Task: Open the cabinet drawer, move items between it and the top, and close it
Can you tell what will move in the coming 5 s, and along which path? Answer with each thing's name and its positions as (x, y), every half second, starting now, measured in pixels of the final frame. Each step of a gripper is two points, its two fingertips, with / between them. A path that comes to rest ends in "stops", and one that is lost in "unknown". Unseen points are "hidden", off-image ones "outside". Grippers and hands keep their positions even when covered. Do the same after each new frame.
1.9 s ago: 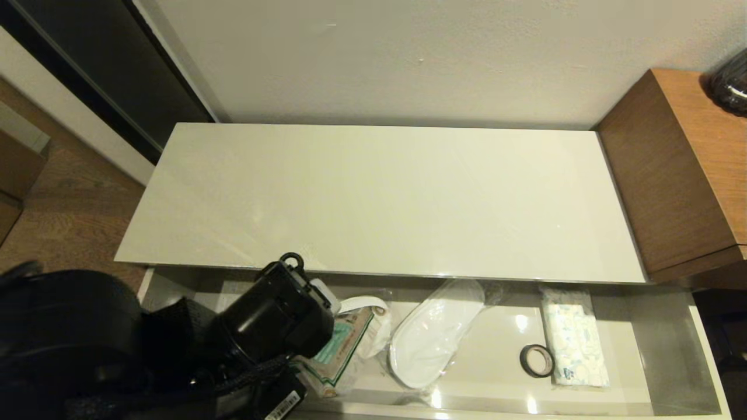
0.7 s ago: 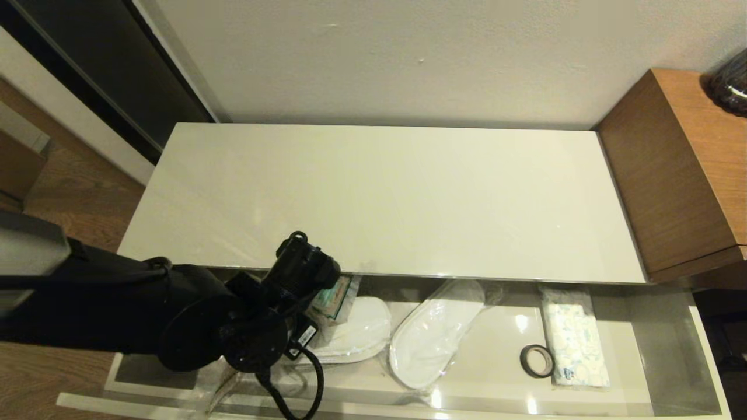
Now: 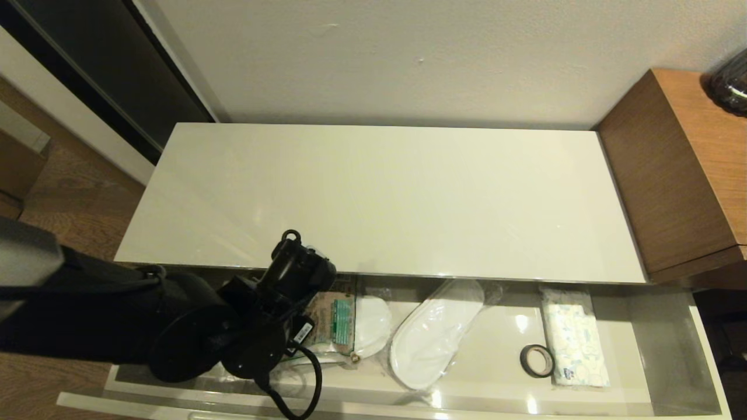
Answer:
brown and teal snack bag: (299, 317) (299, 317) (299, 317) (299, 317) (299, 317) (301, 308) (305, 288) (308, 268) hidden hidden hidden
white cabinet drawer: (414, 348) (414, 348) (414, 348) (414, 348) (414, 348) (414, 342) (415, 330) (416, 309) (417, 295) stops
robot's left gripper: (259, 292)/(295, 319) (208, 326)/(211, 327) (172, 418)/(176, 418) outside outside outside (232, 385)/(234, 385) (241, 319)/(244, 319) (242, 289)/(244, 288) (208, 264)/(211, 264) (38, 315)/(43, 315)

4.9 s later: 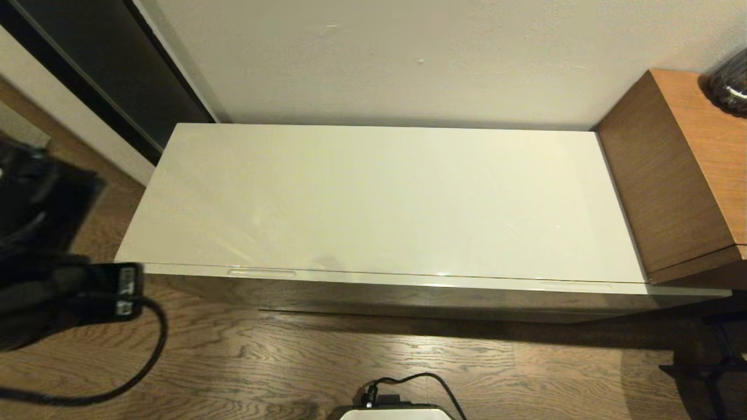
robot's left gripper: (110, 287)/(114, 287) outside outside outside outside outside outside outside stops

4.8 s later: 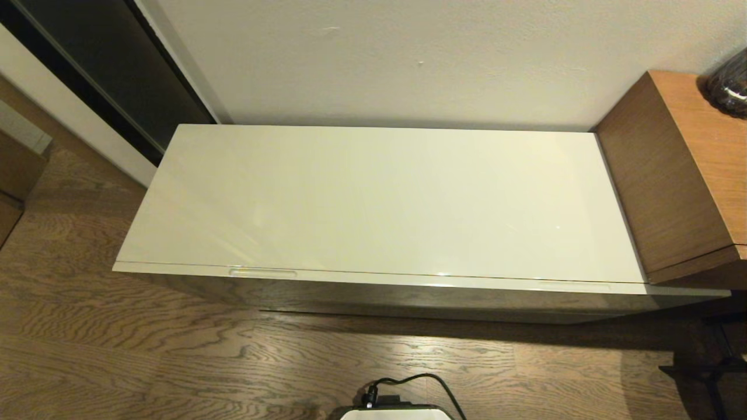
robot's left gripper: outside outside outside (79, 389)/(82, 391) (151, 344)/(153, 346) (188, 300)/(190, 302) (207, 293)/(209, 294) (237, 282)/(240, 282) (251, 281)/(254, 281) (260, 272)/(263, 272) (262, 276)/(264, 276)

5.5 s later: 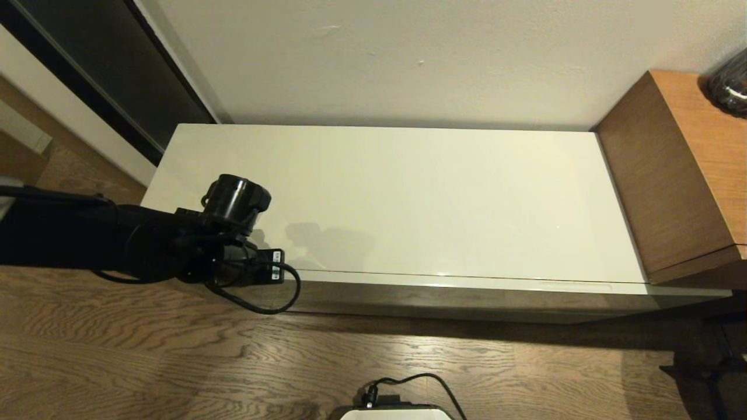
brown and teal snack bag: hidden hidden (308, 249) (308, 264) (307, 272) (305, 285) (303, 297) (301, 311) (299, 325) (296, 340) (295, 345)
white cabinet drawer: (417, 292) (417, 293) (417, 302) (416, 310) (415, 317) (415, 327) (415, 336) (414, 345) (413, 353) (412, 361) (412, 364)
robot's left gripper: (262, 274)/(264, 274) (260, 284)/(262, 283) (237, 348)/(240, 348) (227, 356)/(229, 356) (239, 303)/(242, 302) (247, 322)/(250, 322) (248, 351)/(251, 351) (236, 396)/(239, 395) (213, 406)/(216, 406) outside outside

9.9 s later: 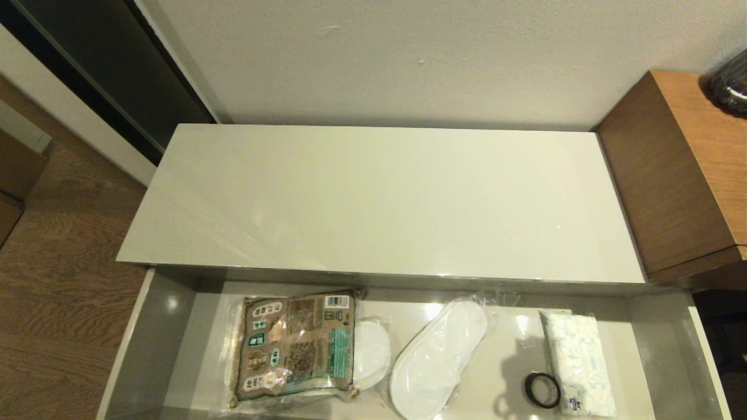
robot's right gripper: outside (646, 355)/(648, 356) (612, 366)/(614, 367) (609, 383)/(611, 383) (610, 385)/(612, 386) (653, 402)/(655, 402) (578, 347)/(580, 347) (552, 367)/(554, 366) (526, 373)/(527, 372) (557, 393)/(558, 393) (573, 399)/(575, 399)

